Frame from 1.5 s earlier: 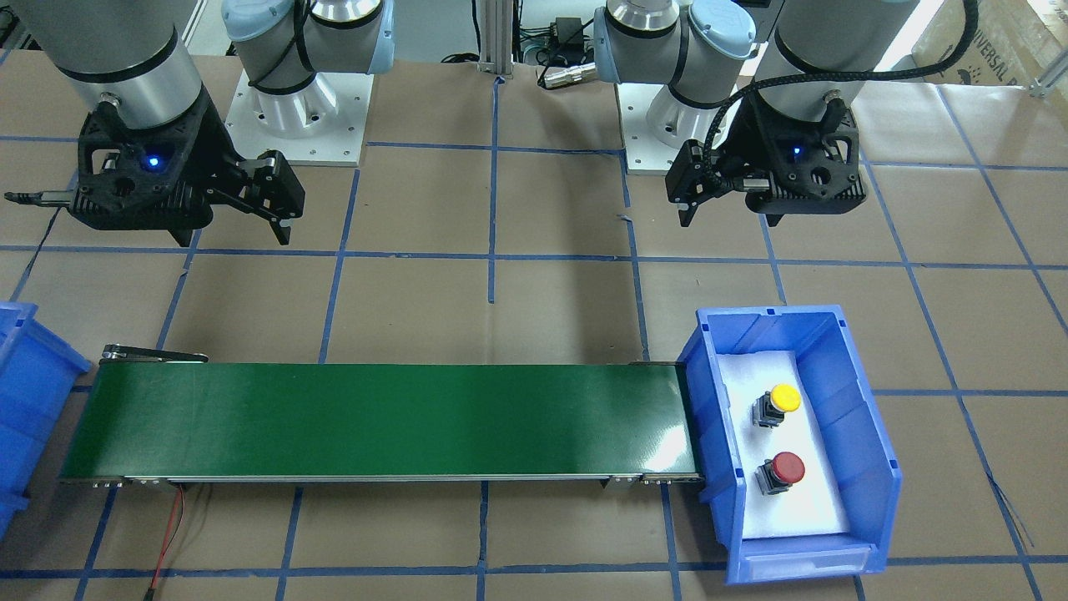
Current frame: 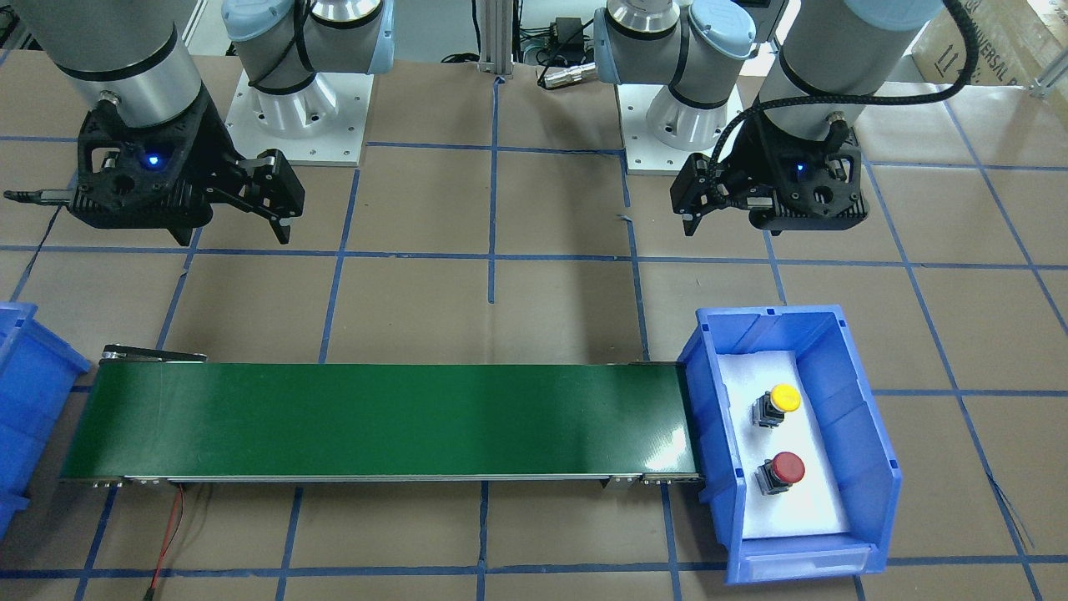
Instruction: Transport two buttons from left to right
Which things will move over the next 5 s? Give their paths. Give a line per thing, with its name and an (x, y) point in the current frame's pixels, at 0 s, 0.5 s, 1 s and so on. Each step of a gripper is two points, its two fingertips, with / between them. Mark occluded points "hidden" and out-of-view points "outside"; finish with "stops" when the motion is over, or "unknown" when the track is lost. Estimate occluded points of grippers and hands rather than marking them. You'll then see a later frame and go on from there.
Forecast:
yellow push button: (776, 406) (776, 406) (776, 406) (776, 406) (776, 406) (776, 406) (779, 395) (784, 381) (719, 378) (678, 394) (649, 415)
robot's left gripper: (770, 232)/(692, 231) (821, 316)/(748, 311) (839, 391)/(773, 383) (818, 402)/(755, 394) (802, 410)/(742, 403) (784, 409)/(751, 405) (791, 409)/(767, 407) (797, 381)/(772, 377) (733, 377)/(705, 368) (668, 406)/(644, 390) (646, 430)/(629, 409)

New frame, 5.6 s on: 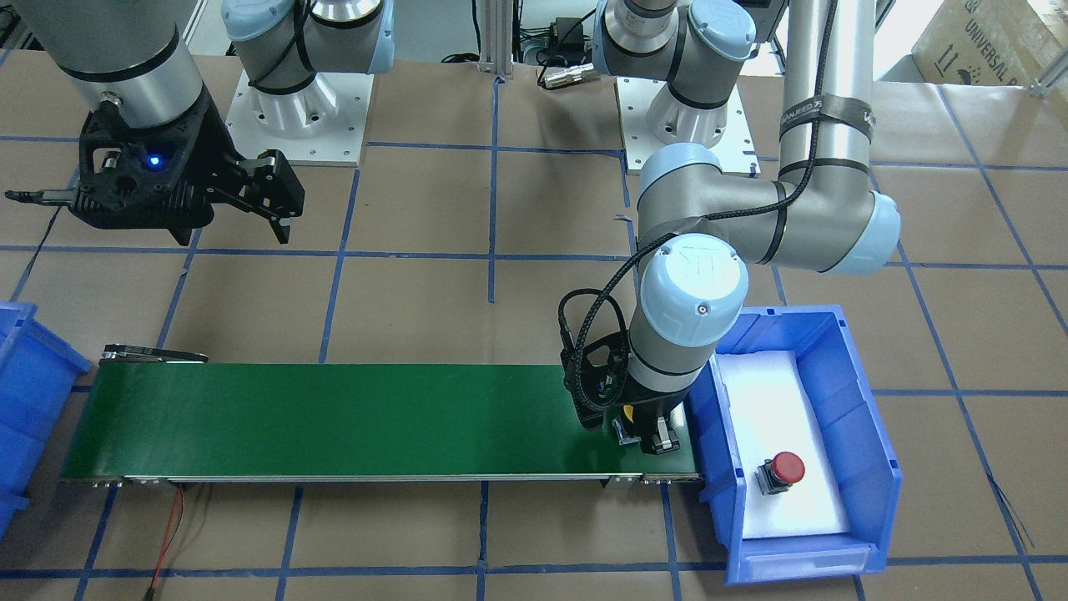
yellow push button: (629, 424) (622, 426) (614, 426) (606, 426) (596, 425) (583, 424) (573, 424) (562, 424) (552, 424) (542, 424) (530, 424)
red push button: (781, 472) (781, 472) (781, 472) (781, 472) (781, 472) (781, 472) (781, 472) (781, 472) (783, 470) (783, 460) (769, 427)
robot's left gripper: (636, 432)/(627, 408) (630, 434)/(623, 408) (642, 448)/(614, 389) (711, 444)/(650, 393) (838, 455)/(756, 428) (877, 464)/(802, 458) (850, 467)/(785, 479) (828, 463)/(772, 482) (799, 470)/(771, 480) (803, 467)/(782, 474) (830, 424)/(805, 430)

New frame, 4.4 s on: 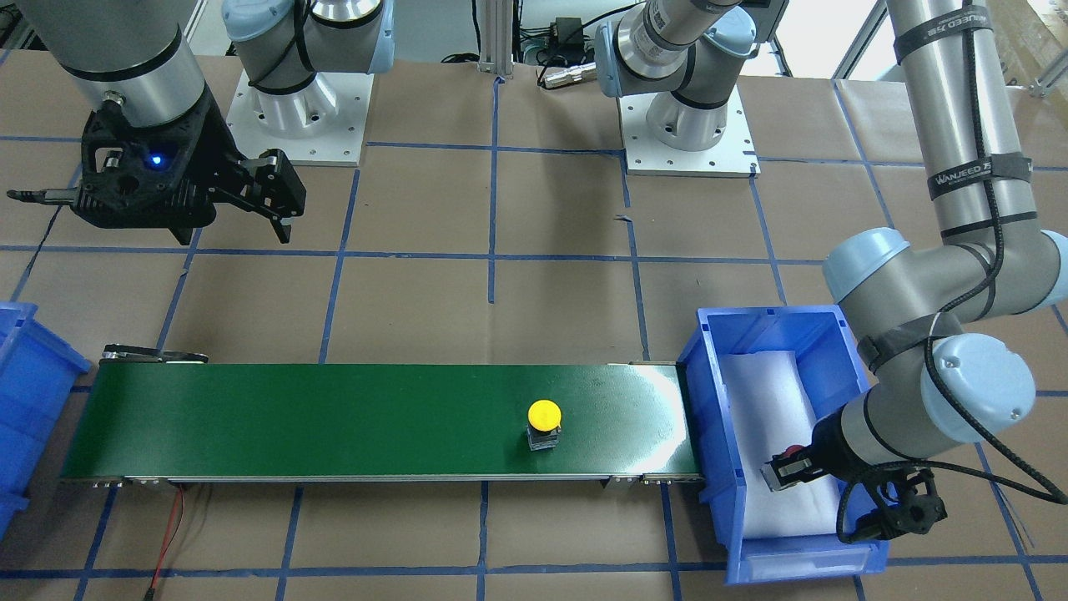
yellow push button: (544, 424) (533, 424) (521, 424) (511, 424) (501, 424) (490, 424) (480, 424) (469, 424) (457, 424) (447, 424) (437, 424)
red push button: (786, 467) (772, 434) (754, 403) hidden hidden hidden (614, 413) (605, 410) (596, 409) (584, 409) (574, 409)
robot's left gripper: (798, 470)/(777, 478) (829, 433)/(804, 440) (771, 408)/(742, 408) (680, 405)/(654, 393) (639, 413)/(621, 393) (627, 425)/(618, 401) (612, 429)/(606, 405) (613, 435)/(595, 386) (651, 412)/(604, 354) (781, 332)/(702, 302) (817, 245)/(735, 239)
robot's right gripper: (285, 235)/(195, 236) (284, 235)/(193, 236) (282, 241)/(191, 243) (291, 273)/(204, 276) (284, 309)/(198, 326) (249, 325)/(177, 372) (241, 347)/(191, 409) (239, 351)/(204, 417) (249, 361)/(225, 427) stops

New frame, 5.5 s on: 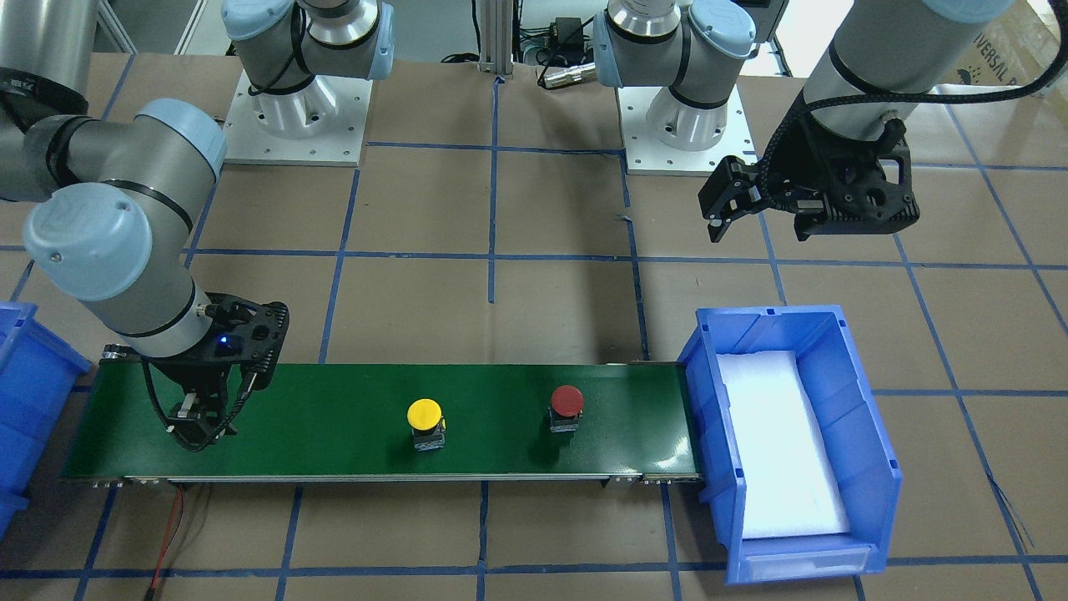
yellow push button: (427, 424) (416, 424) (406, 424) (395, 424) (384, 424) (374, 424) (364, 424) (354, 424) (345, 424) (335, 424) (325, 424)
red push button: (566, 409) (556, 409) (545, 409) (535, 409) (525, 409) (516, 409) (507, 409) (498, 409) (488, 409) (479, 409) (470, 409)
robot's right gripper: (254, 360)/(231, 426) (252, 355)/(229, 421) (251, 357)/(228, 423) (249, 360)/(226, 427) (246, 360)/(222, 427) (230, 363)/(207, 431) (210, 364)/(185, 431) stops

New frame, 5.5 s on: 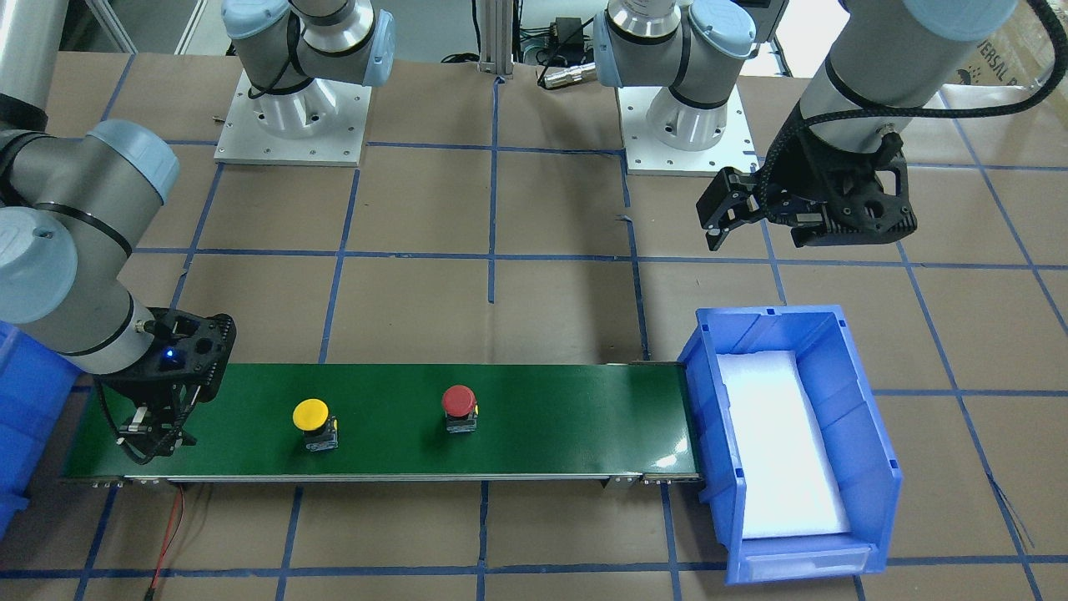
yellow push button: (315, 424) (306, 424) (297, 424) (287, 424) (277, 424) (266, 424) (256, 424) (246, 424) (235, 424) (225, 423) (219, 422)
red push button: (461, 409) (451, 409) (442, 409) (432, 409) (422, 409) (413, 409) (403, 409) (394, 409) (384, 409) (372, 409) (361, 409)
robot's right gripper: (212, 370)/(190, 437) (213, 371)/(190, 438) (213, 371)/(190, 439) (210, 375)/(189, 442) (215, 377)/(194, 444) (225, 381)/(205, 449) (230, 384)/(211, 452) (233, 384)/(215, 451) (235, 385)/(219, 452) (235, 389)/(222, 451) (216, 410)/(210, 436)

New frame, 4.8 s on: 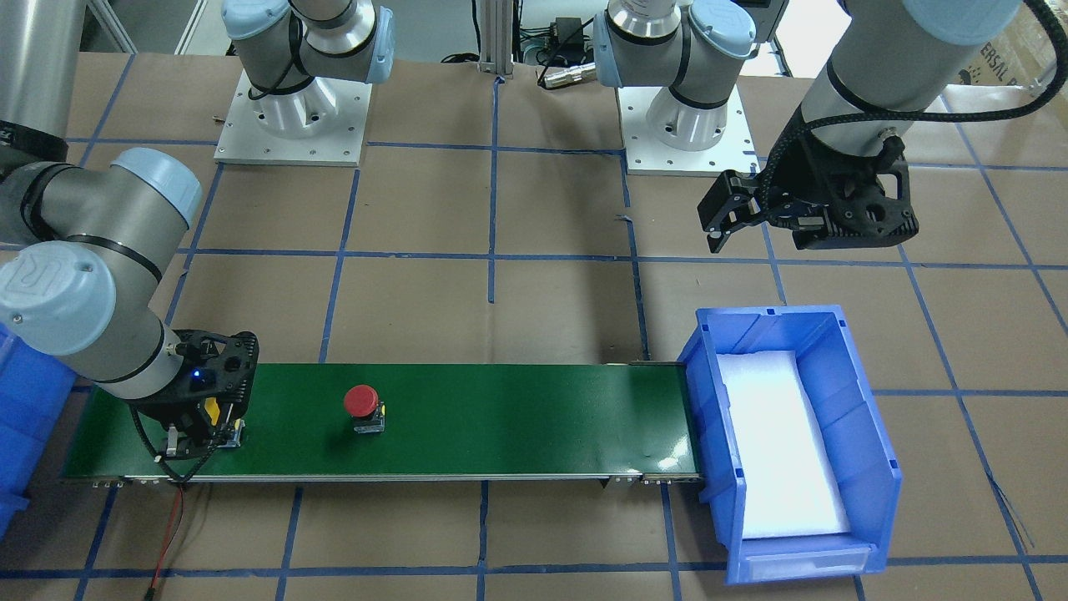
red push button: (365, 409) (355, 409) (345, 409) (334, 409) (323, 409) (311, 409) (300, 409) (290, 409) (280, 409) (269, 409) (259, 409)
robot's right gripper: (227, 403)/(219, 441) (174, 408)/(166, 434) outside outside outside outside outside (89, 354)/(57, 428) (181, 376)/(153, 445) (205, 385)/(178, 453) (220, 386)/(197, 453)

